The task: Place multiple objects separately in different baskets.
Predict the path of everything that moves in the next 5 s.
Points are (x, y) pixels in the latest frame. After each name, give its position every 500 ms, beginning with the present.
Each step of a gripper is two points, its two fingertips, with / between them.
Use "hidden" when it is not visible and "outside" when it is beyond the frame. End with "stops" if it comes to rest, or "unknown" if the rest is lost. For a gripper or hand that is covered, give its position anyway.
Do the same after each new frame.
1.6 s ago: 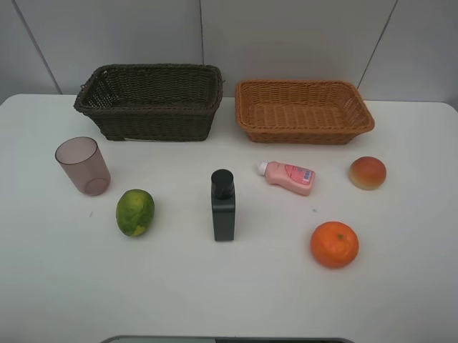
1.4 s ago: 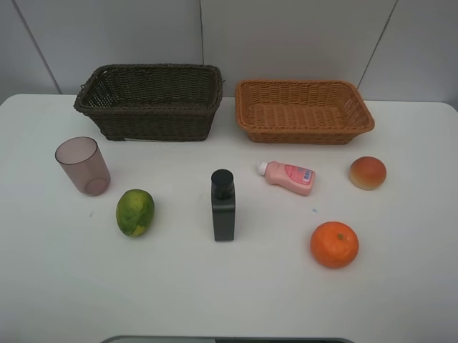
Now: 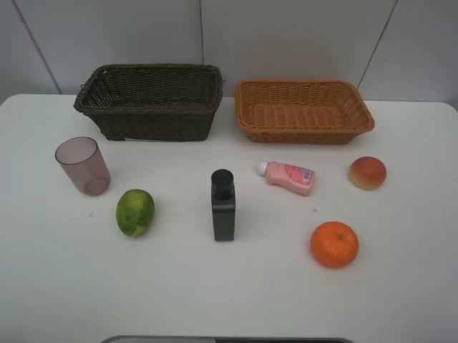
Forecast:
red-yellow peach: (368, 173) (368, 173) (368, 173) (368, 173) (368, 173) (368, 173) (367, 173) (366, 173) (365, 173) (374, 160) (356, 115)
gripper: outside (381, 164)/(439, 159) (361, 163)/(413, 162) (341, 162)/(388, 165) (341, 169)/(388, 170) (341, 175)/(387, 176) (342, 180)/(387, 180) (343, 179)/(384, 179) (344, 179)/(382, 178) (353, 167)/(393, 164) (334, 123)/(376, 117)

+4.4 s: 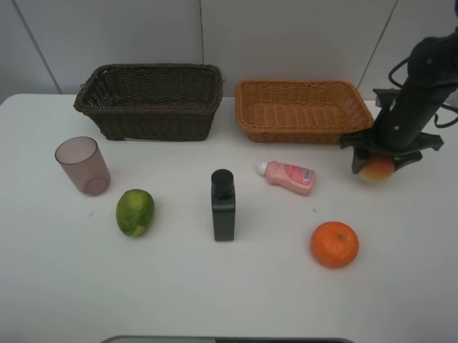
red-yellow peach: (376, 166) (360, 120) (325, 88) (310, 102) (307, 111) stops
gripper: (355, 173)/(395, 170) (337, 128)/(379, 122) (306, 95)/(342, 89) (294, 108)/(326, 103) (288, 113)/(324, 110) (288, 103)/(332, 98) (293, 136)/(345, 127) (313, 205)/(337, 199) (344, 263)/(362, 234) (336, 267)/(356, 234) (327, 272)/(347, 233)

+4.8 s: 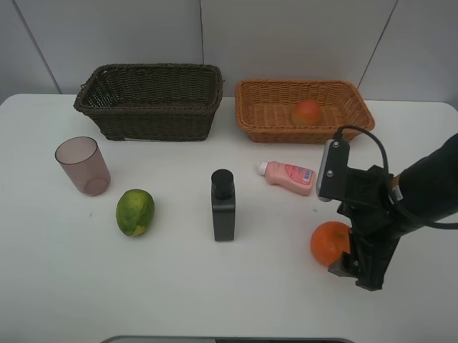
orange: (334, 244) (334, 245) (334, 248) (333, 249) (331, 244) (323, 181) (316, 117) (328, 107) (334, 105) (332, 113) (340, 120)
gripper: (330, 270)/(351, 233) (322, 276)/(341, 233) (319, 279)/(338, 234) (319, 275)/(338, 235) (315, 272)/(334, 231) (303, 199)/(337, 173) (291, 127)/(340, 116) (305, 112)/(350, 108) (314, 104)/(354, 105) (308, 101)/(349, 104) (308, 99)/(353, 101)

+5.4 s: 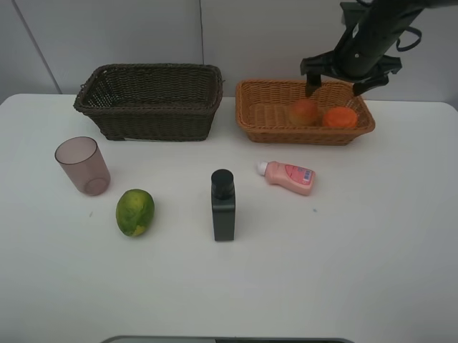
black bottle: (223, 206) (223, 206) (223, 206) (223, 206) (223, 206) (223, 206) (223, 206) (221, 205) (220, 200) (211, 136) (202, 72)
gripper: (308, 96)/(356, 95) (296, 105)/(346, 95) (259, 117)/(315, 105) (215, 140)/(278, 130) (197, 169)/(263, 161) (192, 200)/(254, 192) (190, 211)/(248, 205) (207, 209)/(235, 206) (206, 203)/(234, 200) (196, 137)/(226, 133) (186, 70)/(217, 66)

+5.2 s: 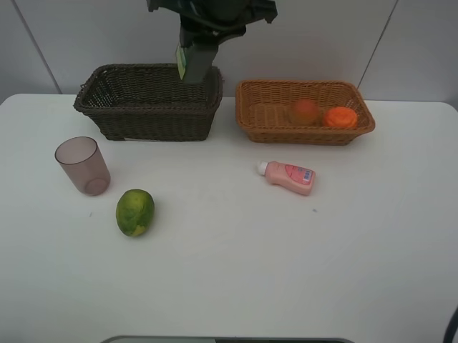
black bottle: (199, 51) (193, 61) (187, 70) (186, 82) (186, 92) (185, 99) stops
gripper: (182, 49)/(215, 45) (178, 61)/(207, 60) (174, 73)/(200, 73) (173, 86)/(200, 85) (171, 93)/(203, 93) (164, 83)/(210, 84) (175, 56)/(221, 51) (197, 78)/(219, 78) (238, 141)/(257, 134) (274, 187)/(293, 176) (288, 192)/(308, 183)

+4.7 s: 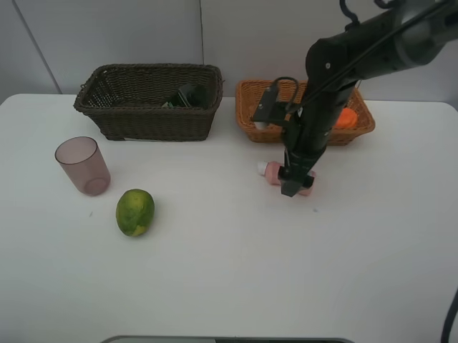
pink bottle with white cap: (288, 177) (288, 177) (288, 177) (288, 177) (288, 177) (286, 172) (267, 148) (225, 105) (182, 52) (155, 43) (153, 59)
gripper: (287, 196)/(308, 186) (289, 188)/(309, 180) (281, 194)/(303, 187) (283, 201)/(301, 183) (288, 197)/(298, 180) (288, 193)/(298, 175) (267, 168)/(279, 150) (216, 119)/(236, 105) (166, 62)/(188, 57) (142, 59)/(163, 55) (141, 77)/(162, 73)

